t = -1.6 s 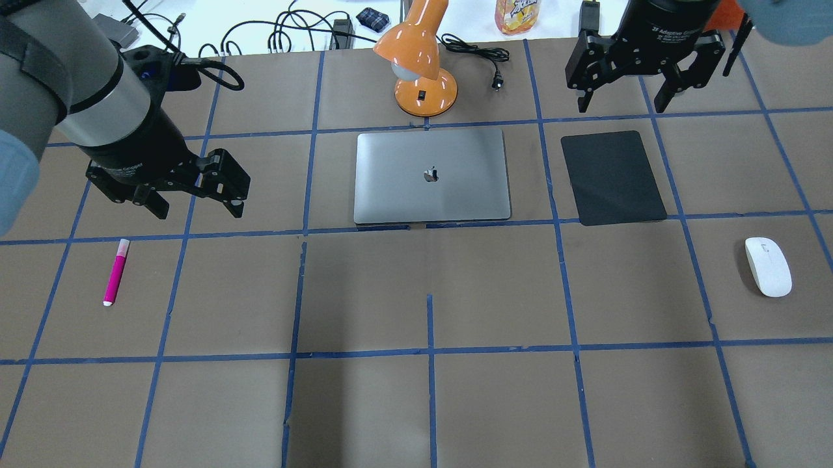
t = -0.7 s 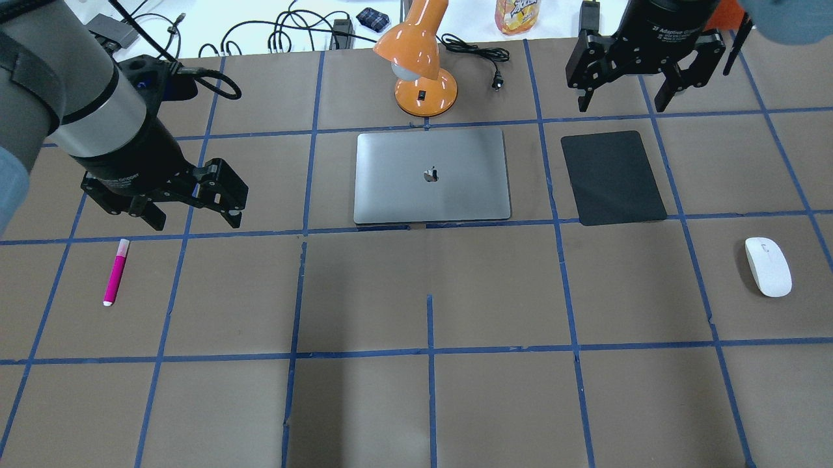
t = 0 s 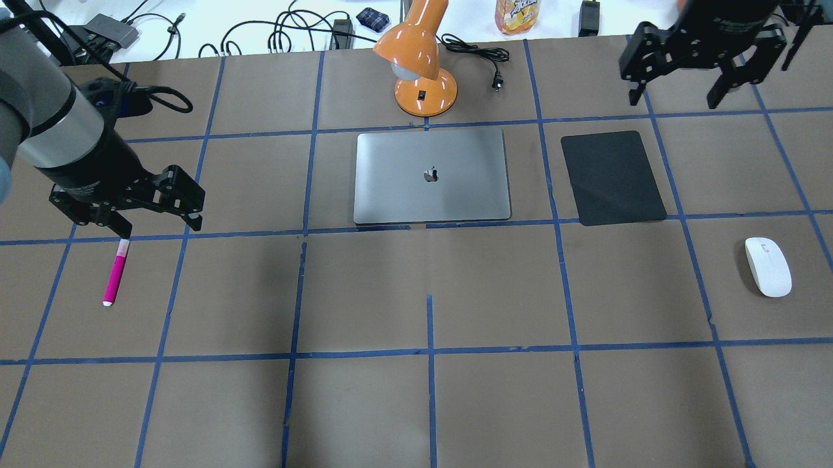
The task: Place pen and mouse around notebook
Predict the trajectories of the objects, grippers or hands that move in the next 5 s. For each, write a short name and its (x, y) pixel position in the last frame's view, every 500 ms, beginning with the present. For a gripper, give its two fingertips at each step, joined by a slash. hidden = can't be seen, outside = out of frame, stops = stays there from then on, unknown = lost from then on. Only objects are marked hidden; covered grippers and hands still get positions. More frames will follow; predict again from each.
pink pen: (116, 272) (116, 272) (116, 272) (116, 272) (116, 272) (116, 272) (115, 271) (104, 260) (109, 244) (147, 233) (208, 234)
white computer mouse: (768, 266) (768, 266) (768, 266) (768, 266) (768, 266) (768, 266) (768, 266) (767, 266) (761, 255) (743, 228) (650, 194)
robot's left gripper: (133, 233)/(197, 226) (80, 242)/(137, 238) (59, 253)/(111, 249) (70, 267)/(117, 262) (84, 268)/(128, 264) (95, 270)/(135, 266) (112, 270)/(125, 269) (103, 259)/(111, 258) (100, 241)/(109, 240) (143, 234)/(152, 230) (204, 233)/(211, 227)
robot's right gripper: (636, 101)/(708, 104) (750, 123)/(818, 121) (793, 172)/outside (781, 216)/outside (761, 244)/(816, 245) (749, 256)/(799, 257) (744, 260)/(792, 262) (745, 264)/(787, 265) (751, 264)/(783, 264) (726, 228)/(758, 226) (635, 195)/(664, 193)

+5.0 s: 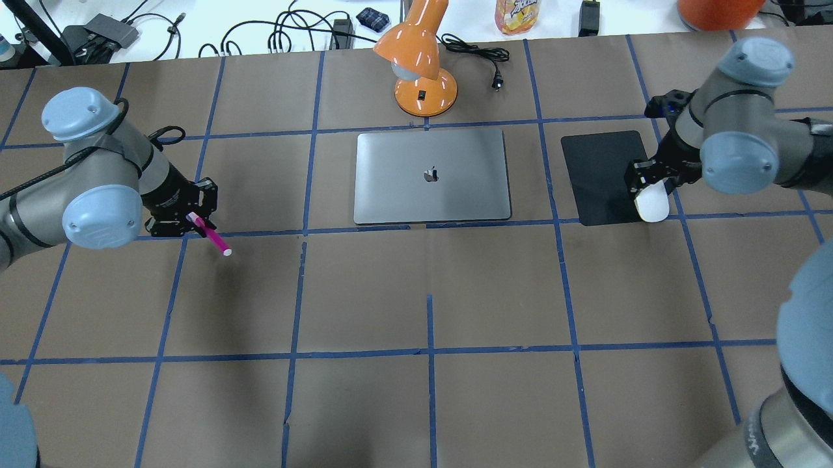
pink pen: (210, 234) (267, 236) (324, 238) (371, 241) (395, 249) (418, 257) (428, 262) (427, 266) stops
white computer mouse: (648, 194) (636, 187) (624, 180) (616, 175) stops
robot's left gripper: (205, 233)/(212, 227) (283, 233)/(288, 226) (332, 240)/(336, 232) (368, 246)/(370, 238) (407, 250)/(408, 242) (423, 260)/(423, 252) (421, 268)/(422, 260) (419, 274)/(422, 253) (381, 249)/(401, 209) (310, 214)/(349, 182) (209, 183)/(266, 166)
robot's right gripper: (633, 195)/(662, 192) (599, 184)/(627, 182) (600, 175)/(628, 172) (602, 171)/(647, 167) (615, 152)/(668, 151) (578, 150)/(639, 149) (560, 147)/(626, 142) (572, 142)/(640, 138) (566, 117)/(634, 116) stops

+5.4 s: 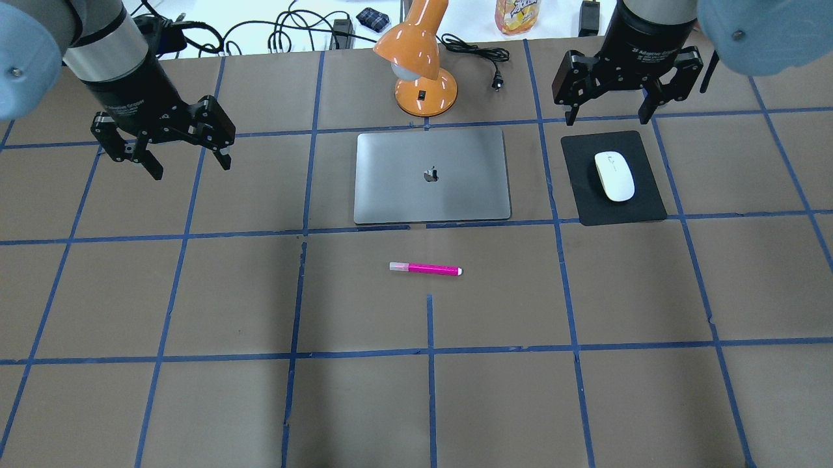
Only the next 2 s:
robot's left gripper: (165, 176)/(227, 166) (165, 186)/(227, 181) (170, 189)/(231, 185) (177, 193)/(240, 187) (176, 194)/(239, 189)

